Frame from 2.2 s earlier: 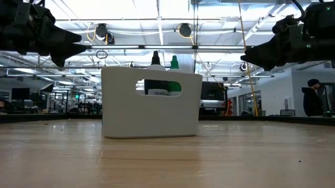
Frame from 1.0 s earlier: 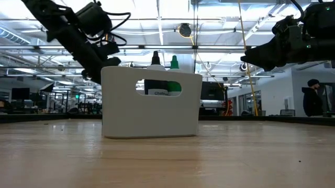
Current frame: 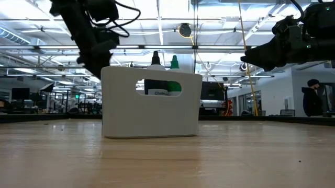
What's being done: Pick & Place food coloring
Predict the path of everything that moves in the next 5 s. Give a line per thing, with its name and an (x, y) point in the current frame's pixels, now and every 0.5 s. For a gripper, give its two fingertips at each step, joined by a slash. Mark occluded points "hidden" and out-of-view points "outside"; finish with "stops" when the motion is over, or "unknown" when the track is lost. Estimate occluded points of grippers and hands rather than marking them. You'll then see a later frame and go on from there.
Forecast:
robot's left gripper: (110, 82)/(116, 81) (106, 85)/(114, 83) (104, 97)/(111, 96) (115, 91)/(122, 89) (117, 96)/(124, 95) (117, 99)/(123, 99) (118, 99)/(124, 99) (115, 99)/(121, 99) (115, 99)/(121, 99) (116, 95)/(122, 95) (115, 95)/(122, 95)

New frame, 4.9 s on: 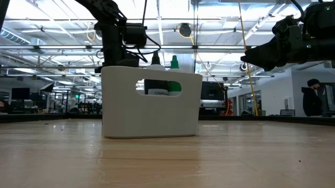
blue food coloring bottle: hidden hidden hidden hidden hidden (122, 17) (119, 26) (121, 34) (127, 48) (132, 61) (136, 72)
robot's left gripper: (115, 96)/(122, 95) (116, 96)/(122, 96) (115, 97)/(122, 97) (116, 97)/(120, 97) (114, 79)/(117, 78) (122, 15)/(121, 9) (122, 15)/(118, 5) (126, 17)/(123, 8) (129, 29)/(125, 21) (136, 40)/(132, 33) (143, 51)/(139, 44)

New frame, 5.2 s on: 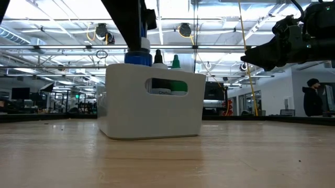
blue food coloring bottle: (138, 76) (142, 86) (144, 90) stops
robot's left gripper: (145, 53)/(140, 47) (147, 64)/(144, 59) (150, 70)/(146, 65) (151, 72)/(147, 66) (151, 77)/(143, 63) (154, 34)/(148, 15) (126, 45)/(125, 44) (111, 75)/(118, 72) (112, 86)/(119, 83) (113, 96)/(120, 94) (108, 97)/(115, 96)

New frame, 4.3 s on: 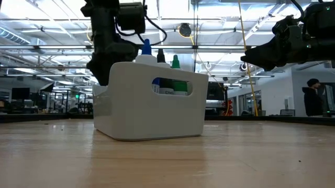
purple food coloring bottle: hidden hidden hidden hidden hidden (126, 74) (119, 68) (112, 63) (107, 66) (107, 80) (106, 95)
robot's left gripper: (111, 94)/(118, 91) (110, 97)/(117, 95) (109, 97)/(115, 96) (109, 94)/(115, 93) (110, 94)/(112, 93) (128, 51)/(128, 49) (142, 6)/outside (110, 33)/(110, 29) (106, 53)/(106, 50) (105, 65)/(105, 62) (105, 80)/(106, 77)

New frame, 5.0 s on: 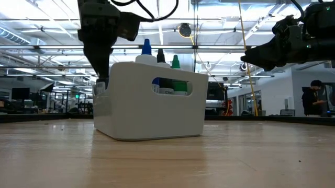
robot's left gripper: (105, 80)/(106, 77) (108, 82)/(109, 79) (108, 83)/(110, 77) (117, 61)/(119, 48) (108, 31)/(108, 17) (91, 47)/(84, 33) (88, 54)/(79, 40) stops

